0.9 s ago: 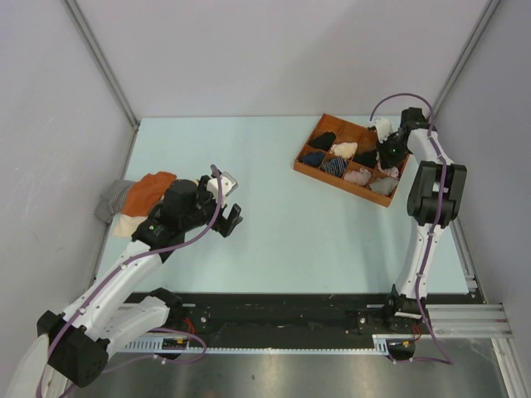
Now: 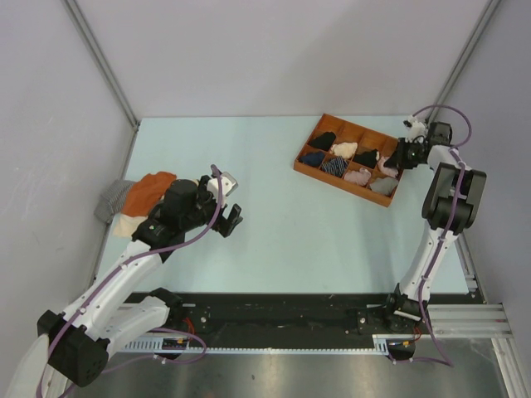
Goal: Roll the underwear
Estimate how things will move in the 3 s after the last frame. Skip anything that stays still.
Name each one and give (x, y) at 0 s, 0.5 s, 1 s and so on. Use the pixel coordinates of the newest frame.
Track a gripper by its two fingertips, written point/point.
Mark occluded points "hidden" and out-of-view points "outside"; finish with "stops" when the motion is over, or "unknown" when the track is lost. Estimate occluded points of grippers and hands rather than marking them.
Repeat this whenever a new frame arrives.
robot's left gripper: (222, 199)/(241, 217) (222, 199)/(241, 217) (222, 199)/(241, 217) (222, 199)/(241, 218) (222, 199)/(241, 218) (222, 199)/(241, 218) (206, 185)/(231, 199)
robot's right gripper: (386, 165)/(387, 165) (383, 165)/(388, 165) (385, 164)/(395, 161) (393, 159)/(395, 158) (393, 171)/(395, 171) (395, 170)/(397, 170) (380, 154)/(398, 144)

